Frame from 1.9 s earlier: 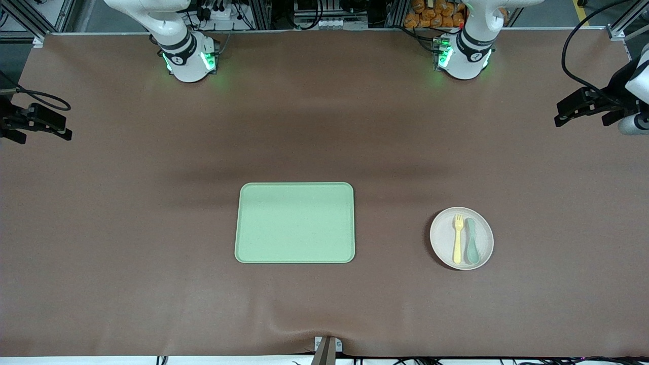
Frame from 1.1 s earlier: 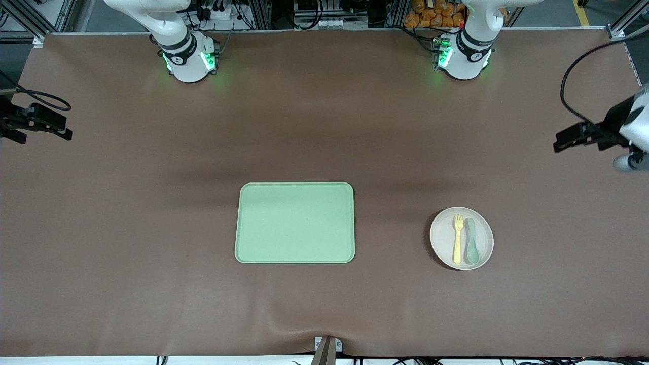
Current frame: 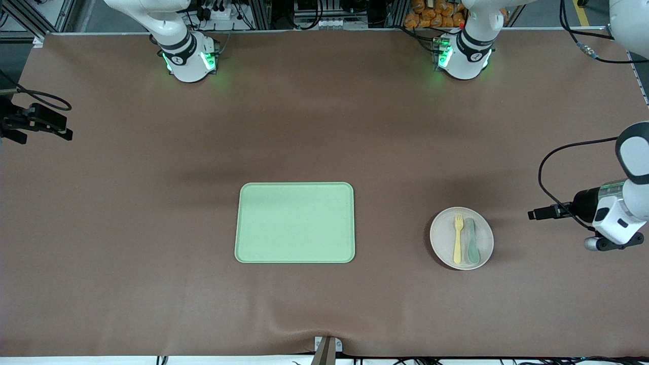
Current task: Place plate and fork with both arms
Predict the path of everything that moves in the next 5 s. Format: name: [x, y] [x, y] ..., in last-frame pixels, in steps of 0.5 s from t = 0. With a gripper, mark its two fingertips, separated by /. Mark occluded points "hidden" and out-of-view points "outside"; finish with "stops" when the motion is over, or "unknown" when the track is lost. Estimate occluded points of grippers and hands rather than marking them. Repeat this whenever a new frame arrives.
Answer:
round beige plate: [461, 238] [461, 238] [461, 238] [461, 238] [461, 238] [461, 238] [461, 238] [461, 238] [459, 241] [457, 244] [433, 244]
yellow fork: [458, 239] [458, 239] [458, 239] [458, 239] [458, 239] [458, 239] [458, 239] [458, 239] [456, 242] [454, 244] [430, 244]
grey-green spoon: [472, 241] [472, 241] [472, 241] [472, 241] [472, 241] [472, 241] [472, 241] [472, 241] [470, 244] [469, 247] [445, 246]
robot's left gripper: [530, 216]/[556, 212] [511, 231]/[536, 226] [499, 238]/[523, 235] [487, 240]/[506, 240] [488, 240]/[504, 242] [486, 241]/[498, 243] [487, 243]/[494, 244] [488, 243]/[493, 244] [490, 244]/[491, 244] [487, 247]/[488, 248] [477, 250]/[478, 250]

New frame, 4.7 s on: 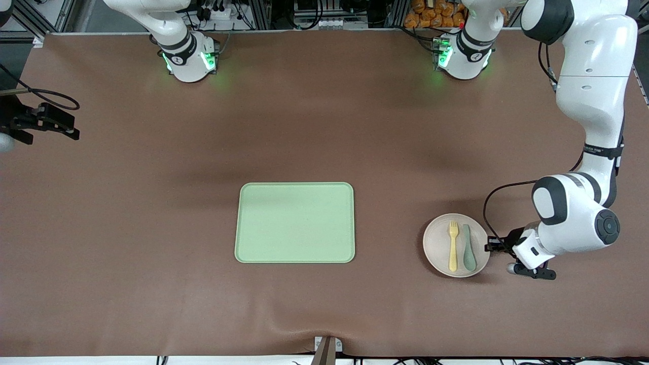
round beige plate: [456, 245] [421, 243] [386, 241] [352, 238] [325, 233] [309, 229] [304, 224] stops
yellow fork: [453, 245] [419, 243] [384, 241] [350, 238] [323, 233] [307, 229] [302, 225] stops
grey-green spoon: [469, 248] [434, 245] [399, 242] [365, 239] [337, 234] [321, 229] [316, 225] stops
robot's left gripper: [486, 249]/[487, 249] [467, 250]/[468, 250] [423, 244]/[424, 244] [382, 236]/[383, 236] [351, 230]/[352, 230] [332, 221]/[333, 221] [330, 221]/[331, 221] [320, 224]/[339, 224] [348, 238]/[377, 237] [404, 255]/[436, 257] [446, 257]/[477, 259]
robot's right gripper: [33, 140]/[76, 136] [30, 140]/[73, 136] [31, 140]/[73, 136] [30, 140]/[73, 136] [28, 139]/[71, 136] [29, 139]/[72, 136] [29, 139]/[72, 136] [31, 140]/[74, 136] [35, 141]/[78, 137] [96, 153]/[134, 143] [167, 187]/[199, 175]

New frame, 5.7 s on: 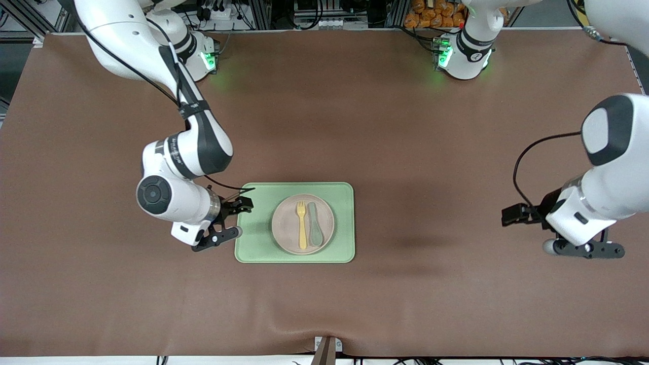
robot's left gripper: [504, 222]/[541, 224] [516, 179]/[556, 176] [526, 144]/[569, 139] [553, 141]/[597, 135] [551, 144]/[595, 138] [558, 145]/[603, 142] [559, 145]/[603, 143] [551, 140]/[594, 137] [545, 135]/[586, 133] stops
robot's right gripper: [222, 221]/[249, 210] [251, 225]/[278, 215] [266, 222]/[292, 213] [279, 220]/[299, 215] [281, 220]/[299, 217] [284, 219]/[302, 216] [286, 218]/[305, 215] [289, 217]/[307, 214] [293, 217]/[307, 214] stops

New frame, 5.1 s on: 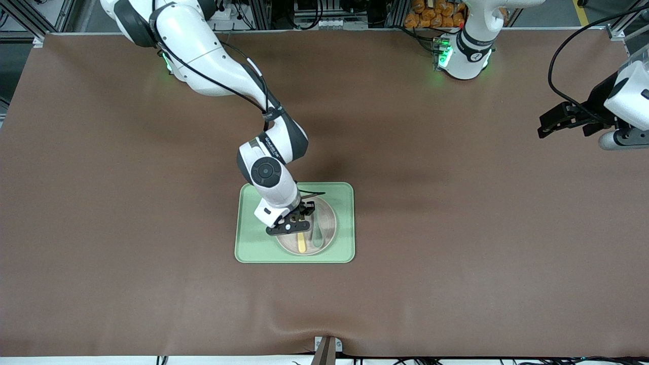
yellow fork: [300, 228] [285, 237] [254, 242] [254, 236] [254, 230] stops
robot's right gripper: [295, 219]/[302, 218] [281, 225]/[289, 224] [251, 230]/[259, 231] [251, 221]/[259, 222] [250, 217]/[259, 218] [240, 217]/[266, 220] [215, 219]/[241, 219] [154, 204]/[180, 201] [96, 172]/[126, 167] [42, 141]/[80, 139] [11, 122]/[52, 121]

